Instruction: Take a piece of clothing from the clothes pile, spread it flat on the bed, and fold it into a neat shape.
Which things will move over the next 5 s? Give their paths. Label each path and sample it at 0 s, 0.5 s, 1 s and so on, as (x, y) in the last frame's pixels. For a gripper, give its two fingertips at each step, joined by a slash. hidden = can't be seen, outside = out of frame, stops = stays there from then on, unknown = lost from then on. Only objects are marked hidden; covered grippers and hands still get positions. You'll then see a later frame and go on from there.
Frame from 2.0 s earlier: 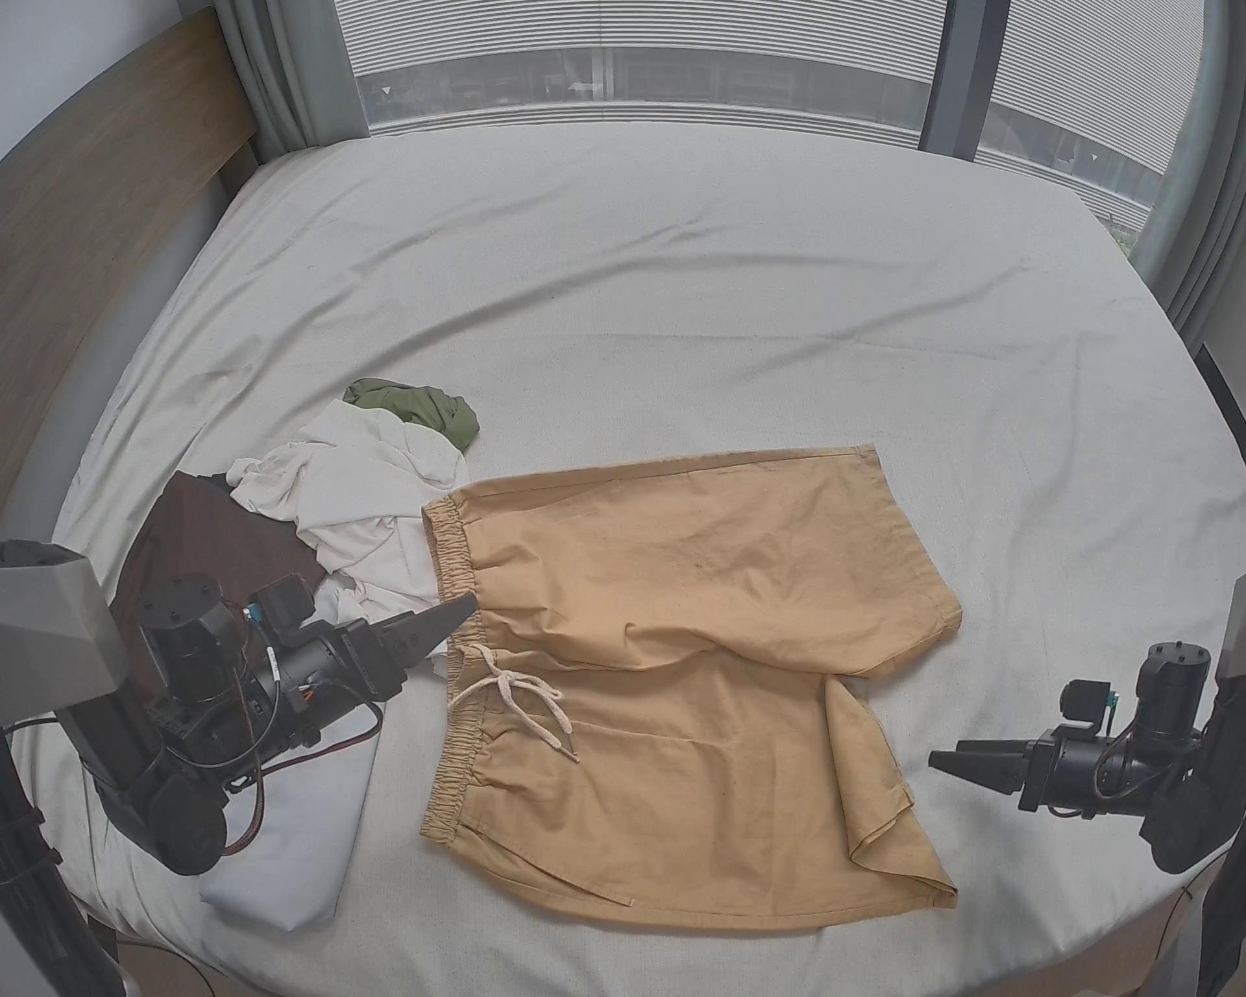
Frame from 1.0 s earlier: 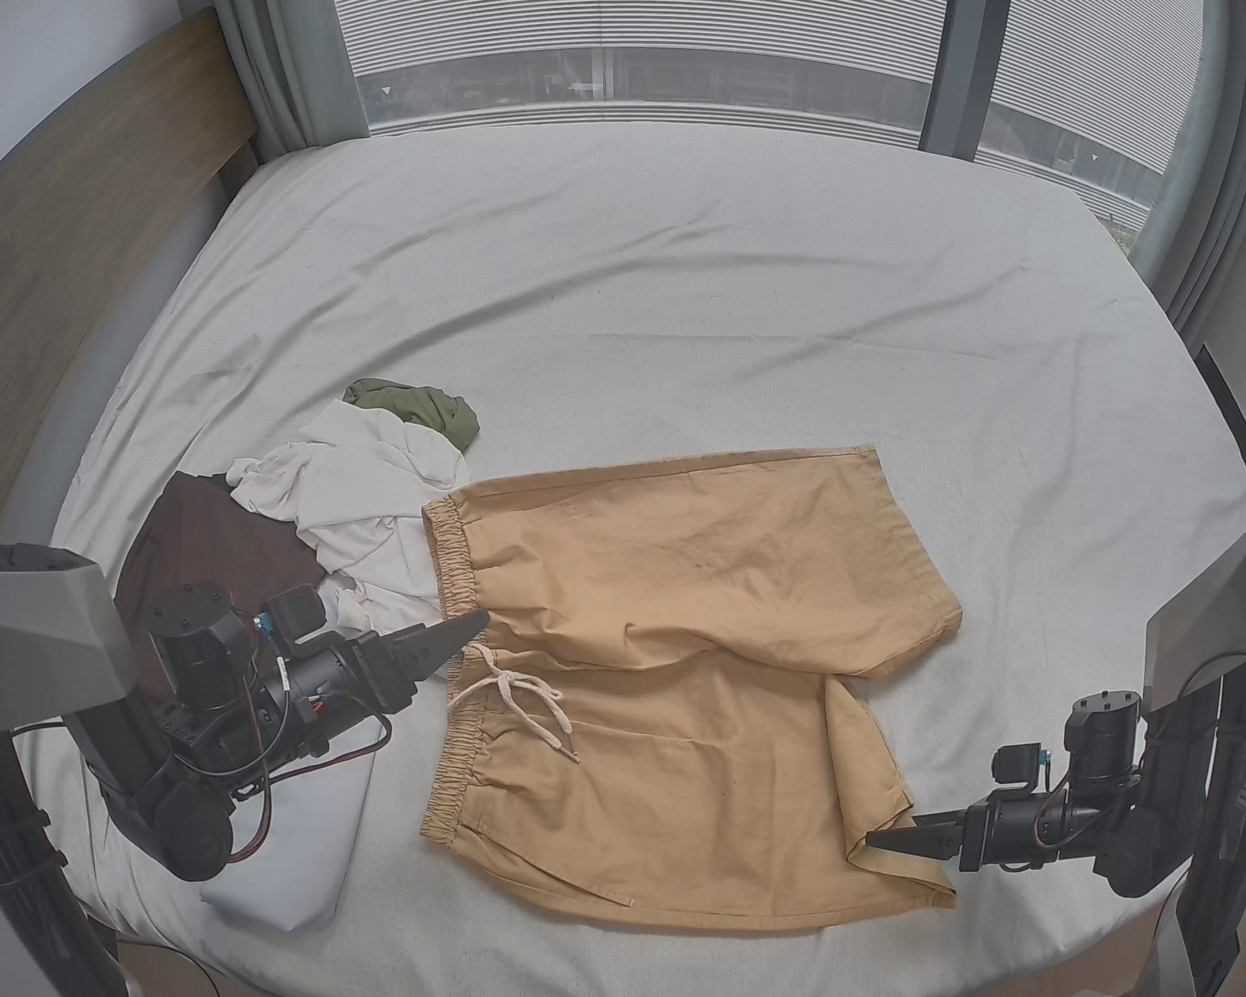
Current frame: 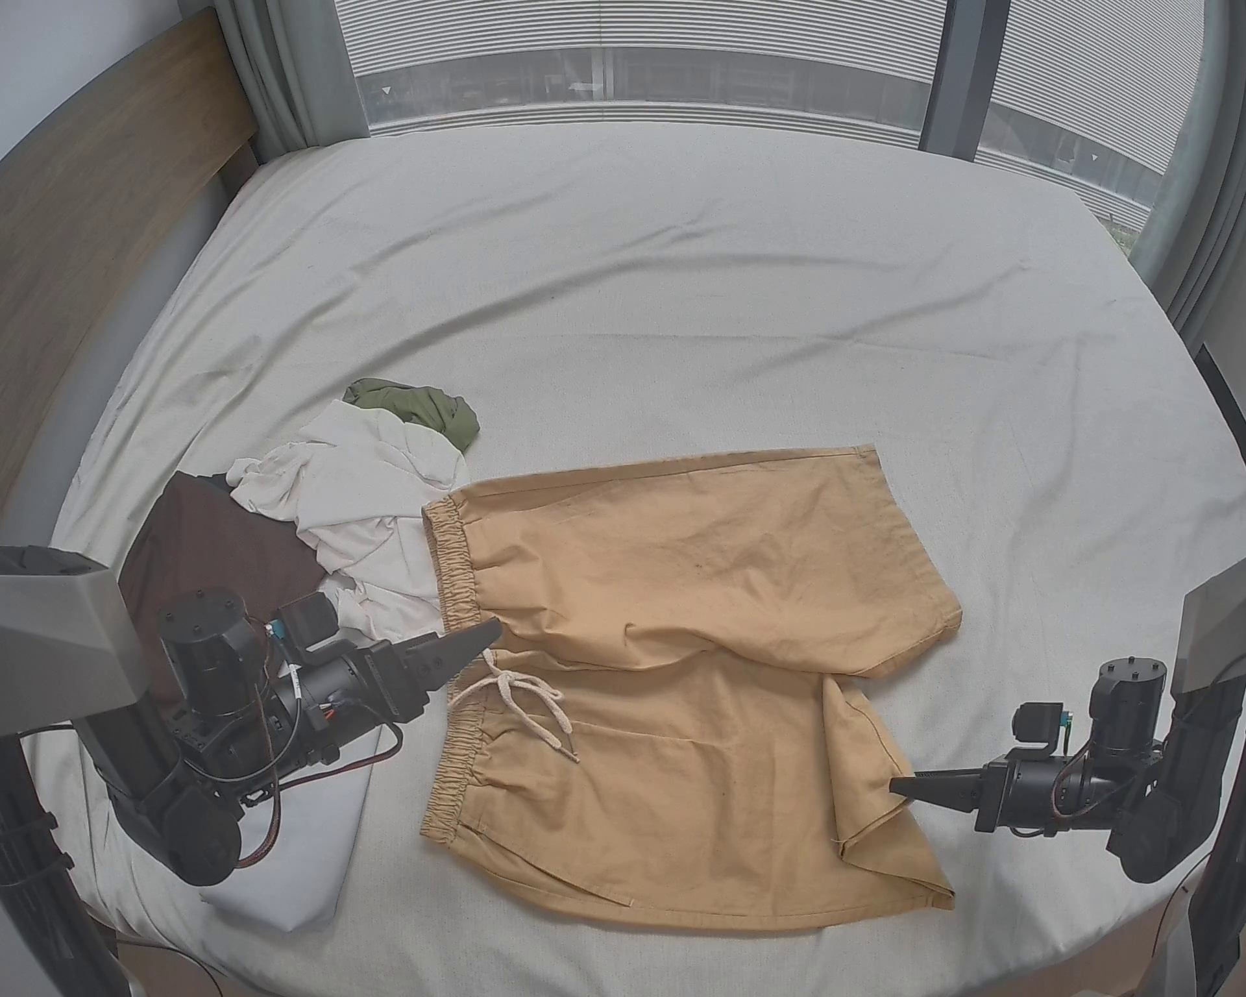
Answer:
robot's left gripper: (436, 636)/(497, 626) (438, 637)/(499, 628) (440, 638)/(501, 629) (447, 649)/(509, 642) (451, 669)/(516, 668) (445, 704)/(511, 707) (414, 764)/(484, 783) (408, 819)/(478, 837) (439, 827)/(471, 836) (450, 829)/(455, 830) (453, 828)/(458, 829)
robot's right gripper: (898, 778)/(909, 774) (913, 760)/(915, 760) (942, 706)/(944, 706) (954, 672)/(956, 672) (961, 660)/(963, 660) (979, 612)/(1019, 620) (968, 618)/(1009, 624) (964, 623)/(1005, 628) (961, 632)/(1003, 637) (946, 689)/(993, 681) (936, 788)/(987, 769)

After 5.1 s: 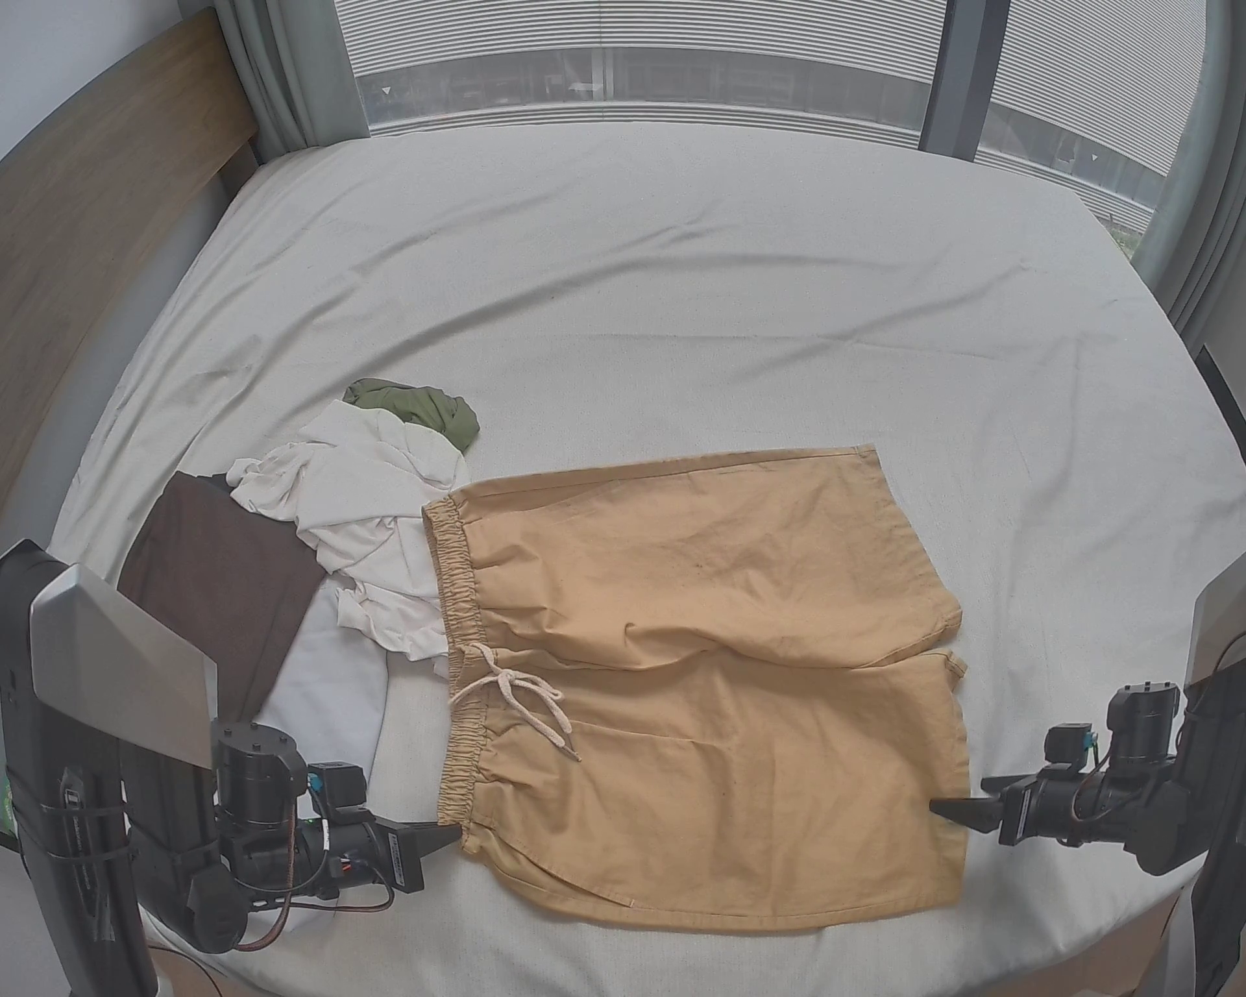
tan drawstring shorts: (703, 689) (703, 689) (703, 689) (703, 689) (703, 692) (704, 706) (705, 709) (707, 684) (708, 660) (716, 638) (723, 621)
robot's left gripper: (454, 828)/(459, 829) (457, 829)/(462, 831) (457, 829)/(462, 831) (457, 829)/(462, 830) (458, 834)/(463, 835) (443, 872)/(448, 873) (438, 884)/(443, 887) (450, 812)/(455, 814) (454, 744)/(458, 744) (445, 671)/(449, 670) (441, 646)/(445, 646)
robot's right gripper: (933, 813)/(983, 794) (918, 877)/(969, 853) (910, 888)/(961, 865) (934, 884)/(936, 883) (935, 891)/(937, 890) (943, 907)/(945, 906) (946, 919)/(949, 917) (943, 831)/(944, 829) (959, 728)/(960, 727) (963, 662)/(964, 662) (967, 587)/(968, 587)

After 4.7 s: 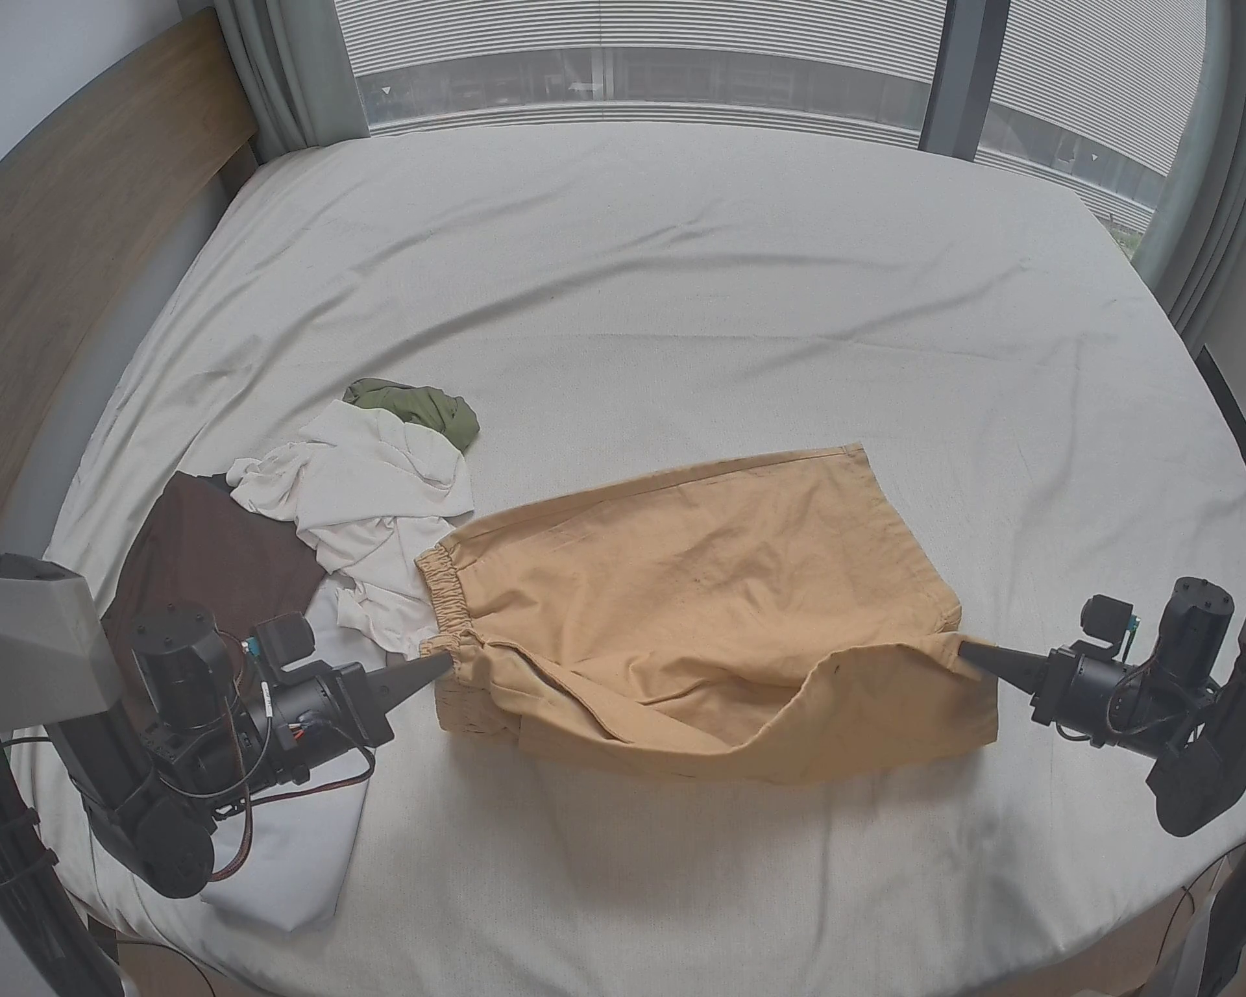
tan drawstring shorts: (720, 629) (724, 615) (726, 604) (723, 593) (718, 580) (715, 574) (713, 576) (703, 583) stops
robot's left gripper: (443, 657)/(447, 656) (439, 641)/(443, 640) (428, 604)/(431, 603) (418, 589)/(422, 588) (418, 581)/(422, 579) (415, 561)/(419, 558) (432, 565)/(436, 562) (425, 562)/(439, 552) (385, 536)/(438, 491) (412, 590)/(461, 571) (410, 624)/(477, 637)
robot's right gripper: (965, 638)/(966, 638) (965, 555)/(966, 555) (956, 507)/(957, 508) (939, 472)/(940, 473) (928, 441)/(929, 441) (900, 427)/(902, 428) (879, 431)/(880, 431) (870, 420)/(884, 424) (872, 446)/(910, 456) (913, 558)/(952, 569) (930, 654)/(974, 655)

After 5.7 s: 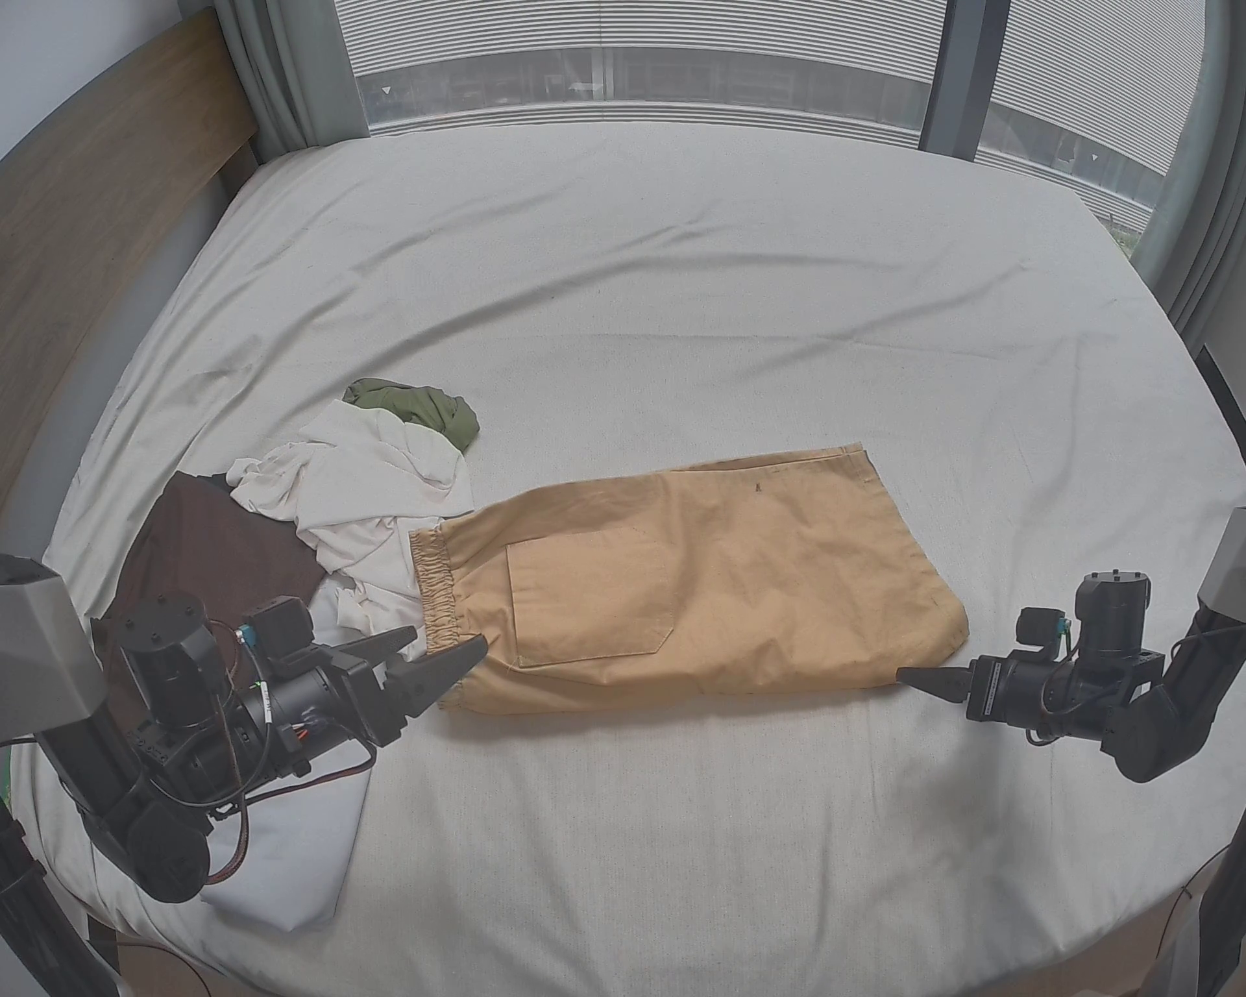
tan drawstring shorts: (697, 588) (697, 588) (697, 588) (698, 590) (702, 595) (725, 632) (766, 683) (777, 697) stops
robot's left gripper: (413, 630)/(481, 643) (414, 630)/(481, 643) (413, 629)/(481, 642) (413, 628)/(481, 641) (410, 626)/(478, 638) (411, 629)/(479, 641) (413, 632)/(480, 644) (415, 637)/(482, 648) (418, 646)/(486, 659) (438, 682)/(507, 699) (463, 726)/(534, 743)
robot's right gripper: (900, 668)/(951, 673) (878, 641)/(926, 651) (845, 630)/(887, 646) (832, 619)/(869, 636) (850, 641)/(853, 642) (885, 697)/(888, 697) (937, 760)/(940, 759) (938, 783)/(941, 782) (940, 751)/(997, 755) (1002, 649)/(1055, 660) (911, 635)/(968, 633)

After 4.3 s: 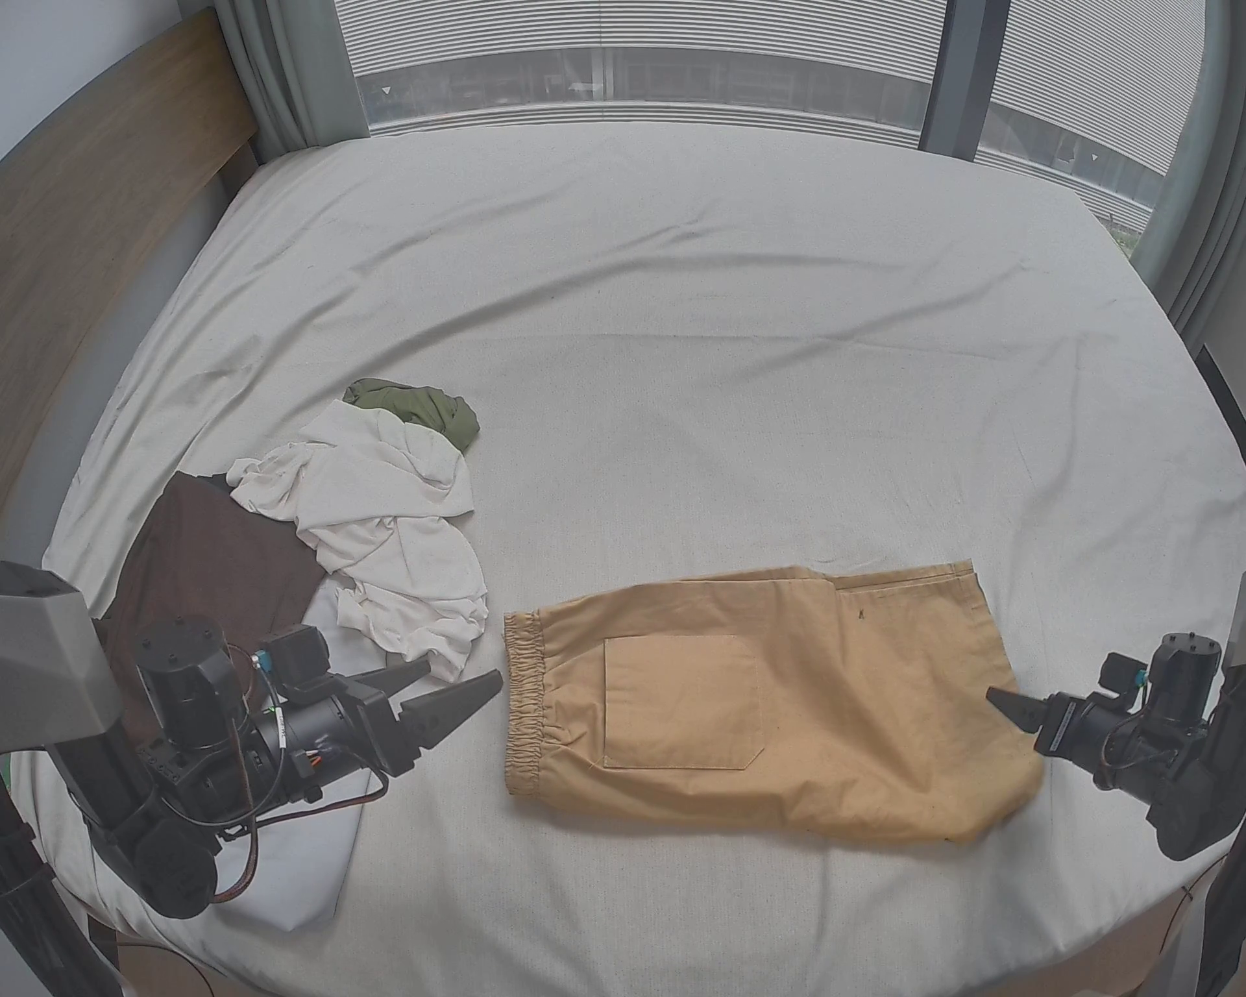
tan drawstring shorts: (781, 705) (781, 705) (781, 705) (781, 705) (781, 705) (781, 705) (780, 704) (765, 708) (734, 721) (715, 728) (731, 729)
robot's left gripper: (430, 668)/(499, 683) (449, 703)/(519, 721) (477, 742)/(550, 751) (514, 756)/(583, 752) (534, 752)/(599, 733) (548, 710)/(600, 667) (568, 692)/(576, 686) (527, 710)/(536, 706) (486, 731)/(494, 728) (461, 724)/(470, 721) (505, 714)/(514, 712)
robot's right gripper: (999, 678)/(1051, 690) (946, 625)/(1001, 628) (900, 646)/(958, 643) (893, 652)/(951, 648) (880, 664)/(939, 660) (872, 674)/(931, 668) (867, 681)/(927, 674) (863, 691)/(924, 684) (861, 697)/(922, 689) (852, 713)/(913, 701) (861, 700)/(916, 680)

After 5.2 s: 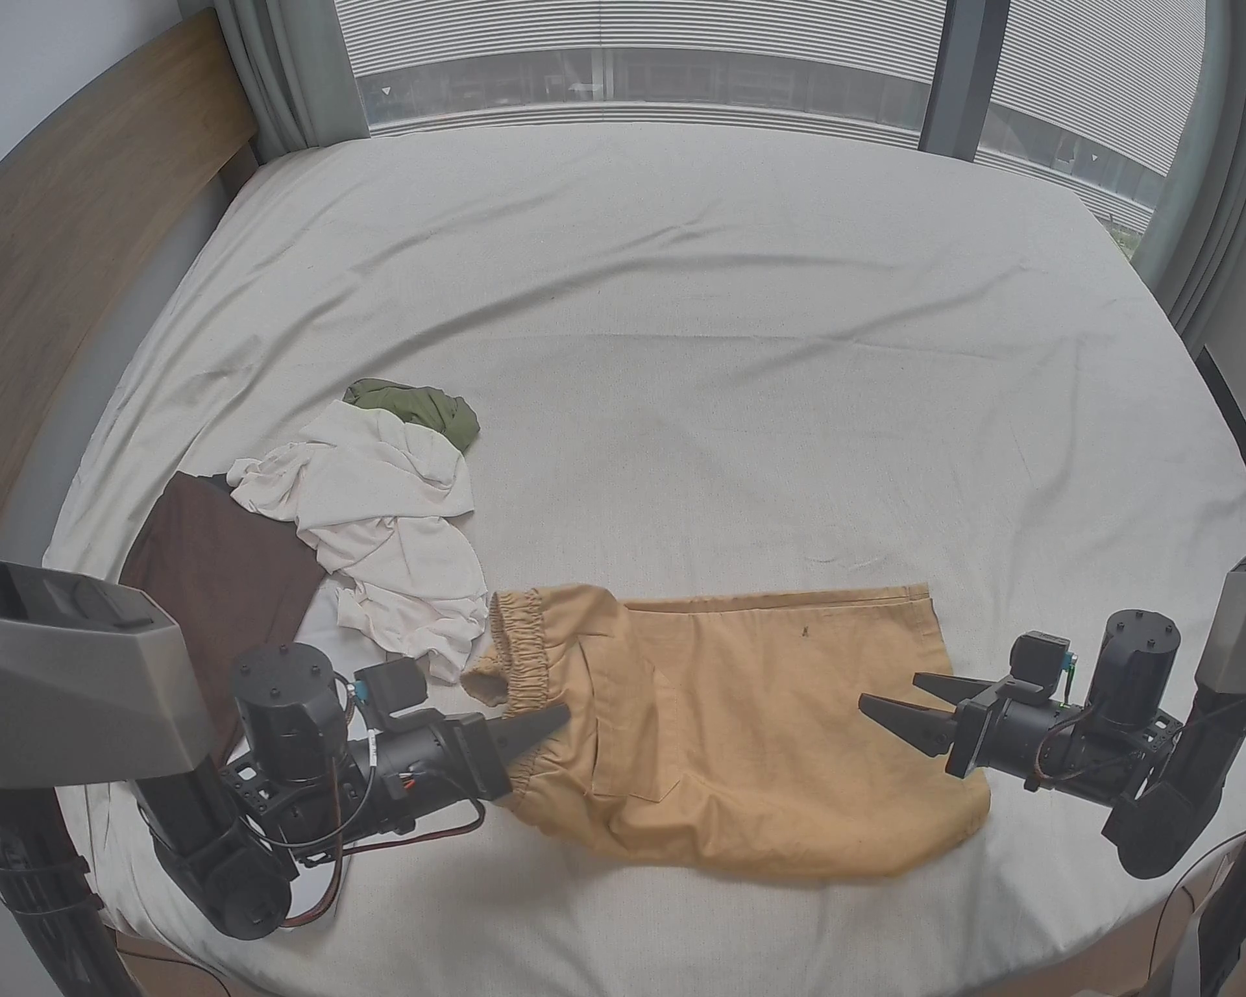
tan drawstring shorts: (751, 730) (797, 725) (825, 726) (836, 726) stops
robot's left gripper: (564, 708)/(574, 707) (707, 672)/(719, 672) (788, 682)/(801, 683) (856, 676)/(869, 675) (878, 690)/(891, 689) (830, 698)/(917, 697) (777, 707)/(869, 708) (644, 706)/(732, 713) (498, 653)/(579, 680) (434, 694)/(519, 757) (429, 720)/(513, 789)
robot's right gripper: (866, 693)/(919, 671) (892, 676)/(940, 653) (924, 642)/(971, 624) (941, 619)/(987, 606) (950, 608)/(996, 597) (950, 607)/(996, 597) (946, 626)/(993, 614) (918, 664)/(967, 647) (900, 688)/(951, 669) (912, 703)/(965, 686) (929, 728)/(984, 713)

